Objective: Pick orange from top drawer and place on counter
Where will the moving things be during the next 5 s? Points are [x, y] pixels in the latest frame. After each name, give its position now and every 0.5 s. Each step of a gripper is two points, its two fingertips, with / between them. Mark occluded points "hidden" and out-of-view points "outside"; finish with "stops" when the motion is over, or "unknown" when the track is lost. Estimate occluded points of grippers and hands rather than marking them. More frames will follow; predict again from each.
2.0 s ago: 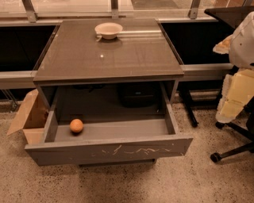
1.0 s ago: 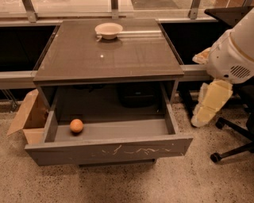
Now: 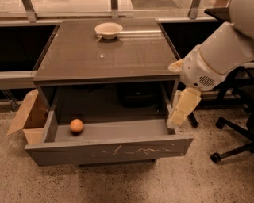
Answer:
gripper: [170, 126]/[169, 68] [147, 130]/[144, 79] [134, 131]/[131, 85] [122, 131]/[122, 90] [115, 129]/[116, 89] [106, 128]/[108, 89] [94, 128]/[100, 91] [88, 129]/[96, 93] [84, 133]/[92, 97] [80, 136]/[88, 101] [76, 138]/[84, 103]

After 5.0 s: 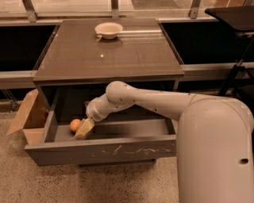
orange: [77, 126] [77, 124] [77, 121] [82, 115] [86, 108] [85, 106] [81, 99] [81, 92] [85, 82] [92, 70] [101, 60]
gripper: [76, 138]/[84, 103] [74, 134]/[79, 109] [73, 127]/[77, 114] [77, 122]/[80, 108] [81, 116]/[84, 101] [79, 114]/[82, 99] [75, 107]/[77, 91] [75, 101]/[77, 83] [79, 91]/[82, 73] [85, 78]/[89, 62] [94, 67]/[100, 52]

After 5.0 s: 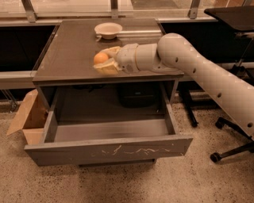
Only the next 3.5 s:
orange: [101, 60] [108, 57] [113, 50] [117, 43] [122, 41] [126, 41] [130, 42] [129, 44]
gripper: [94, 67]/[100, 52] [101, 63]/[107, 50] [106, 56]/[112, 44] [110, 47]/[117, 37] [115, 44]/[121, 35] [119, 44]/[126, 36] [124, 44]/[131, 37] [120, 49]/[132, 35]

